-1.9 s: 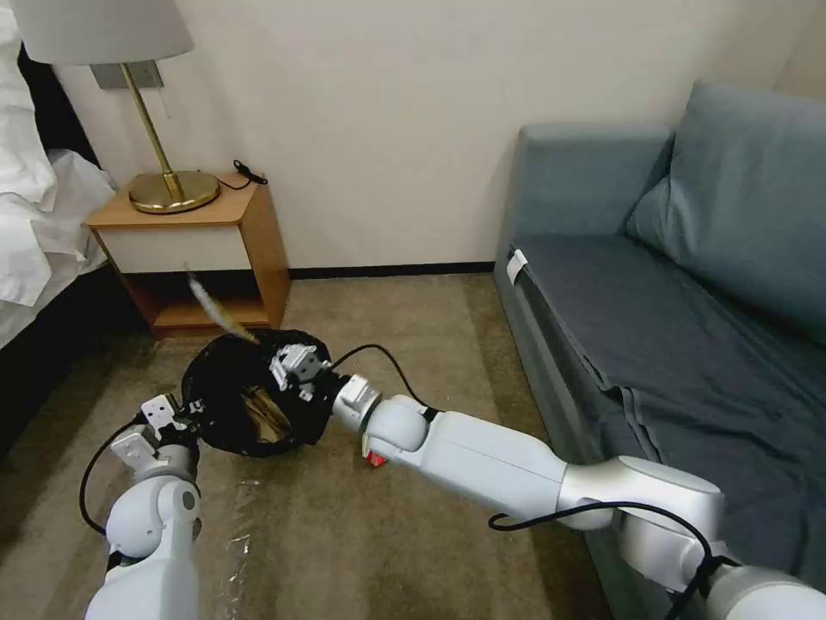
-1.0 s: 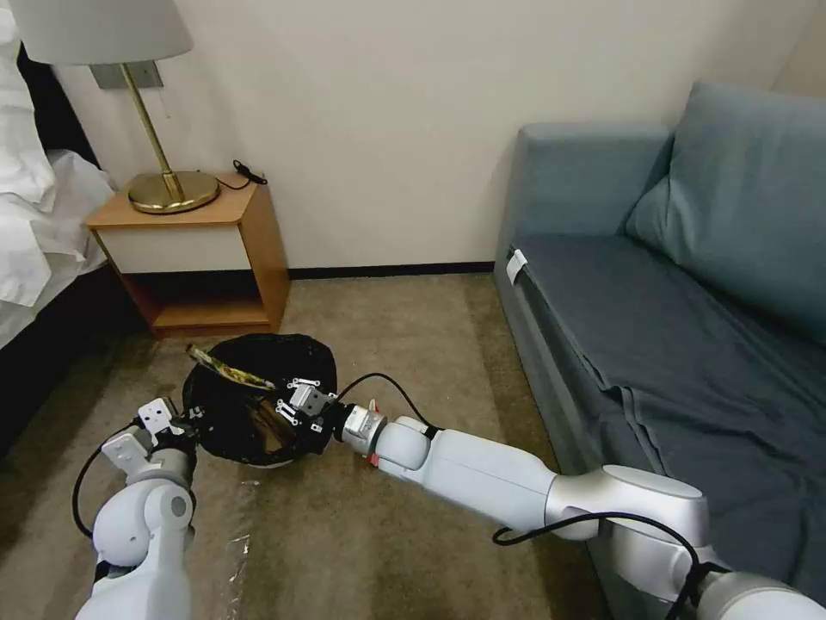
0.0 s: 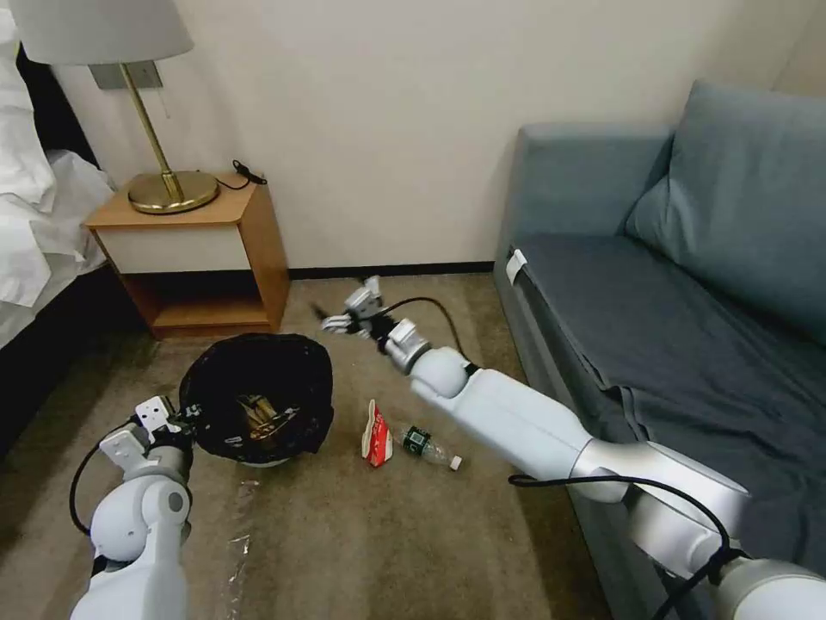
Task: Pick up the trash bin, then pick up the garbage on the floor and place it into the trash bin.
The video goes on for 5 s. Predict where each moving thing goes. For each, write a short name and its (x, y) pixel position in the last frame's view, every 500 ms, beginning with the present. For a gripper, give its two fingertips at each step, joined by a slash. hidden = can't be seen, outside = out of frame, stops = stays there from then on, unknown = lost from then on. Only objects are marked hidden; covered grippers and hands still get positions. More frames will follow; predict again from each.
red and white packet: (377, 435) (377, 435) (377, 435) (377, 435) (377, 435) (377, 435) (377, 435) (375, 434) (370, 435) (392, 399) (403, 321)
clear plastic bottle with green label: (426, 446) (426, 446) hidden (426, 446) (426, 446) (426, 446) (426, 446) (431, 446) (434, 446) (444, 437) (451, 432)
robot's right gripper: (355, 270)/(318, 303) (420, 322)/(384, 344) (413, 378)/(377, 395) (403, 402)/(367, 419) (388, 417)/(352, 434) (383, 429)/(347, 446) (384, 437)/(350, 452) (379, 436)/(366, 443) (375, 437)/(374, 437) (395, 406)/(395, 407) (414, 325)/(413, 325)

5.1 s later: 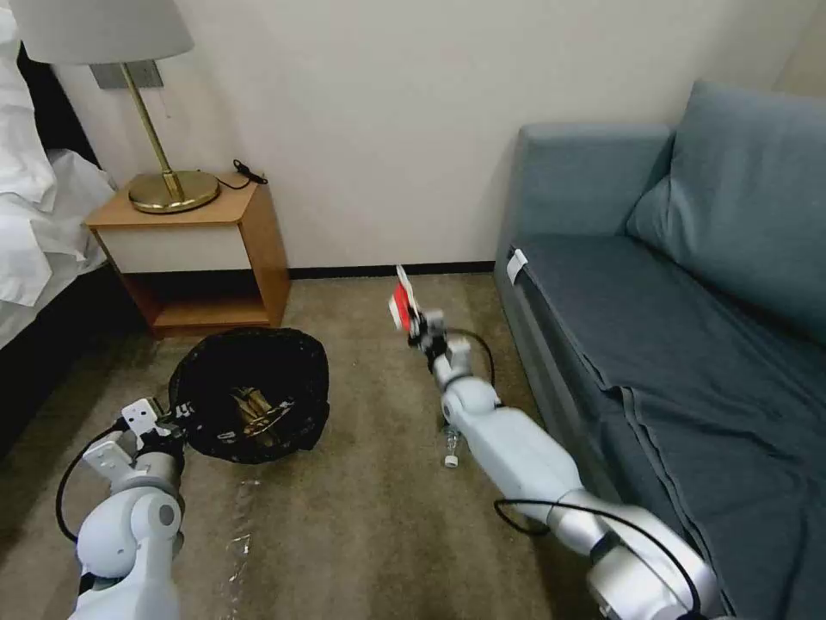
white trash bin with black liner: (249, 395) (254, 393) (258, 391) (260, 390) (263, 389) (259, 390) (255, 392) (255, 396) (257, 403) (258, 411) (257, 412)
yellow snack wrapper: (261, 421) (265, 420) (270, 420) (273, 418) (276, 416) (274, 416) (271, 418) (271, 422) (272, 429) (274, 435) (272, 437)
red and white packet: (404, 304) (335, 304) (266, 305) (268, 357) (269, 409) (266, 421) (260, 424) (260, 428) (261, 436) (262, 443) (261, 444)
robot's left gripper: (186, 399)/(188, 398) (194, 392)/(196, 391) (197, 396)/(199, 395) (200, 396)/(202, 395) (200, 394)/(201, 393) (198, 394)/(200, 393) (190, 397)/(192, 396) (192, 401)/(194, 400) (194, 409)/(196, 408) stops
robot's right gripper: (407, 299)/(407, 299) (328, 256)/(328, 256) (274, 310)/(273, 310) (276, 357)/(276, 358) (289, 351)/(264, 367) (394, 299)/(346, 309) (440, 351)/(397, 352) (471, 390)/(431, 392) (469, 412)/(430, 414) (469, 428)/(430, 429) (462, 444)/(423, 445)

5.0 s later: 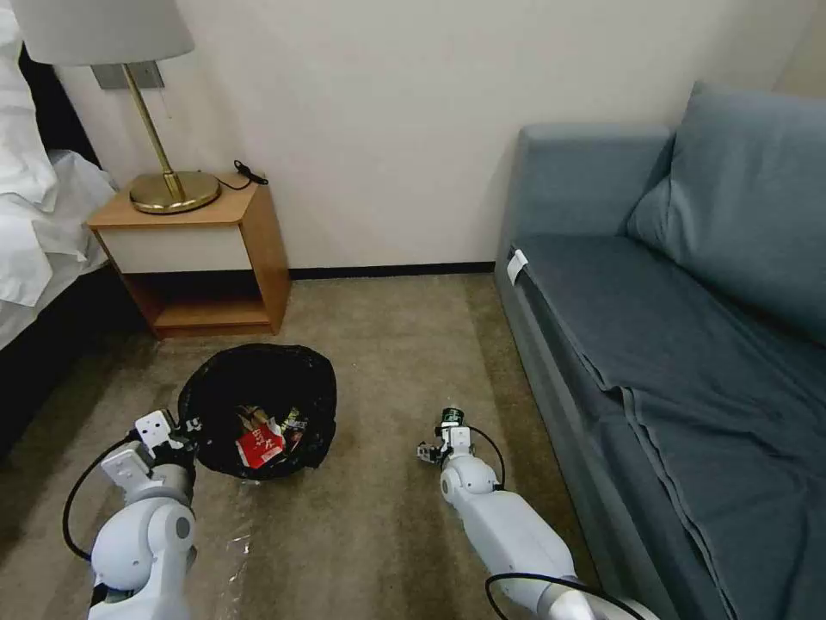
white trash bin with black liner: (257, 412) (256, 415) (254, 416) (254, 415) (256, 412) (258, 406) (262, 399) (266, 397) (265, 396) (263, 394) (244, 363)
red and white packet: (261, 444) (259, 447) (258, 448) (258, 447) (260, 445) (263, 439) (265, 431) (268, 430) (266, 429) (266, 425) (256, 387)
clear plastic bottle with green label: (453, 429) (453, 429) (447, 429) (454, 397) (389, 301) (302, 304) (271, 334) (269, 367) (286, 387) (289, 394) (268, 358)
robot's left gripper: (193, 415)/(195, 414) (192, 417)/(193, 416) (190, 418)/(192, 417) (189, 417)/(191, 416) (191, 414)/(193, 413) (193, 411)/(195, 410) (201, 401)/(202, 400) (203, 401)/(205, 400) (202, 401)/(204, 400) (202, 400)/(203, 399) (185, 383)/(186, 382)
robot's right gripper: (462, 444)/(423, 445) (460, 451)/(435, 451) (454, 454)/(443, 454) (461, 416)/(450, 416) (387, 320)/(373, 323) (314, 337)/(299, 344) (294, 362)/(280, 370) (291, 385)/(277, 394) (304, 380)/(265, 407) (346, 301)/(294, 321) (523, 328)/(471, 327)

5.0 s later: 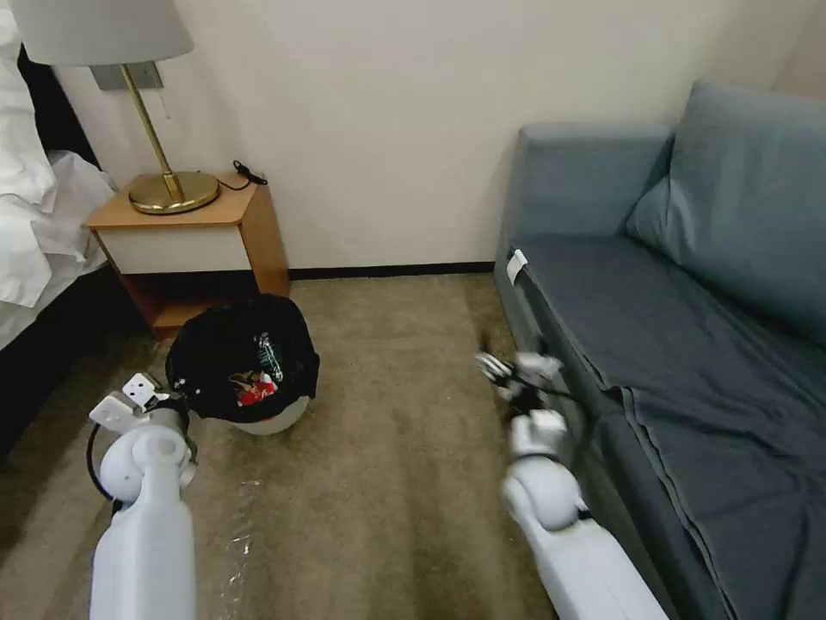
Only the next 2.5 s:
white trash bin with black liner: (244, 363) (197, 366) (212, 366) (226, 366) stops
red and white packet: (256, 387) (208, 382) (217, 381) (225, 379) hidden hidden
clear plastic bottle with green label: (268, 358) (216, 359) (226, 362) (237, 365) stops
robot's left gripper: (185, 383)/(186, 382) (157, 389)/(158, 388) (160, 387)/(161, 386) (176, 388)/(180, 380) (167, 394)/(187, 364) (167, 379)/(219, 362)
robot's right gripper: (523, 328)/(471, 327) (638, 414)/(583, 398) (701, 469)/(639, 443) (695, 467)/(634, 440) (688, 456)/(628, 432) (678, 423)/(617, 404)

